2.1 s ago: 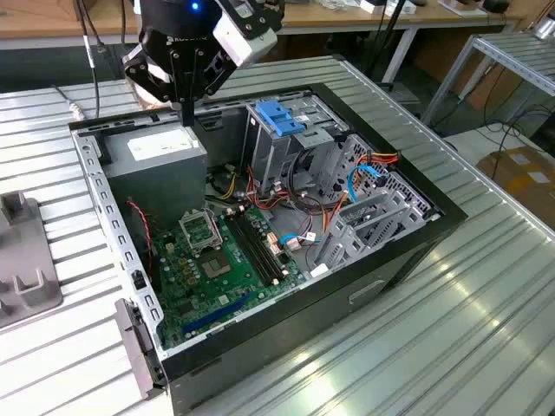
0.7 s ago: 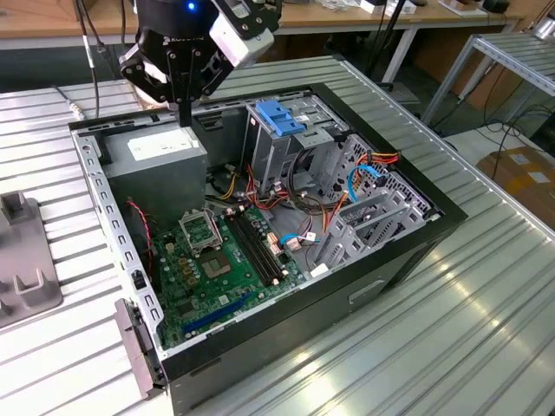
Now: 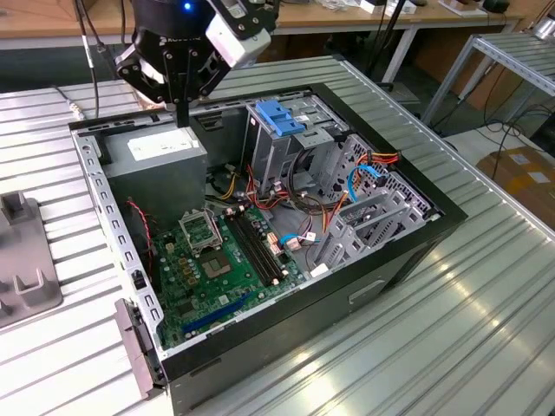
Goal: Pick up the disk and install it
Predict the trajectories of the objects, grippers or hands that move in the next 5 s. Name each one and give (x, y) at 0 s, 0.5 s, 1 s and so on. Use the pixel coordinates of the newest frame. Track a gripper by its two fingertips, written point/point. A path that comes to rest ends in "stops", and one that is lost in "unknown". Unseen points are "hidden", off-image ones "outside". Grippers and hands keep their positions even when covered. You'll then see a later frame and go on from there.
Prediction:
gripper: (182, 125)/(182, 125) (181, 125)/(180, 125) (180, 125)/(179, 125) (178, 125)/(178, 125) (176, 126)/(176, 126) (175, 126)/(175, 126) (174, 126)/(174, 126) stops

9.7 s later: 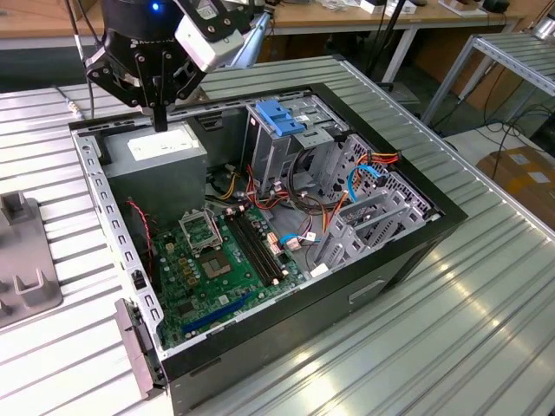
gripper: (161, 129)/(161, 129) (160, 129)/(160, 129) (159, 129)/(159, 129) (158, 130)/(158, 130) (157, 130)/(157, 130) (156, 130)/(156, 130) (155, 130)/(155, 130) (154, 130)/(154, 130) stops

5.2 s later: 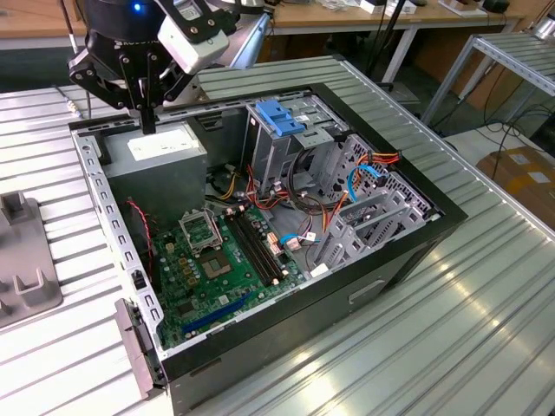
gripper: (149, 131)/(149, 131) (148, 132)/(148, 132) (146, 132)/(146, 132) (144, 132)/(144, 132) (143, 133)/(143, 133) (142, 133)/(141, 133) (140, 133)/(140, 133) (138, 134)/(138, 134) (136, 134)/(136, 134) (134, 135)/(134, 135) (131, 135)/(130, 135)

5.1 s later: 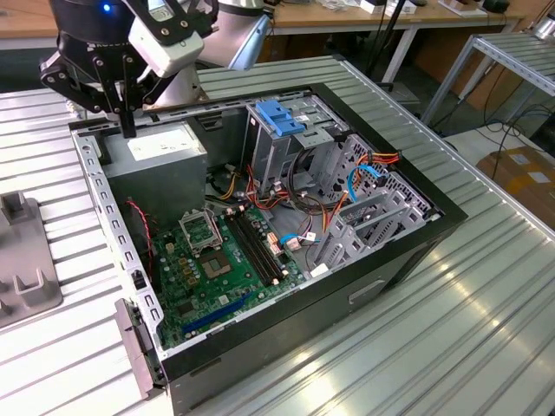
gripper: (130, 135)/(130, 135) (128, 136)/(127, 136) (125, 136)/(125, 136) (122, 137)/(122, 137) (120, 137)/(120, 137) (117, 138)/(117, 138) (116, 138)/(115, 138) (114, 139)/(113, 139) (111, 139)/(111, 139) (109, 140)/(109, 140) (107, 140)/(107, 140)

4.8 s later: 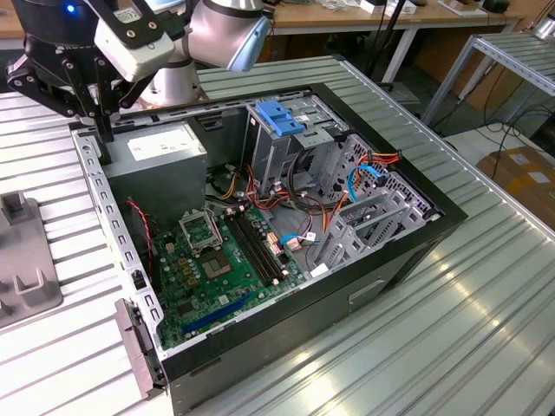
gripper: (108, 140)/(108, 140) (106, 140)/(106, 140) (104, 141)/(103, 141) (102, 141)/(102, 141) (100, 142)/(99, 142) (97, 142)/(97, 142) (96, 143)/(95, 143) (94, 143)/(94, 143) (92, 143)/(92, 143) stops

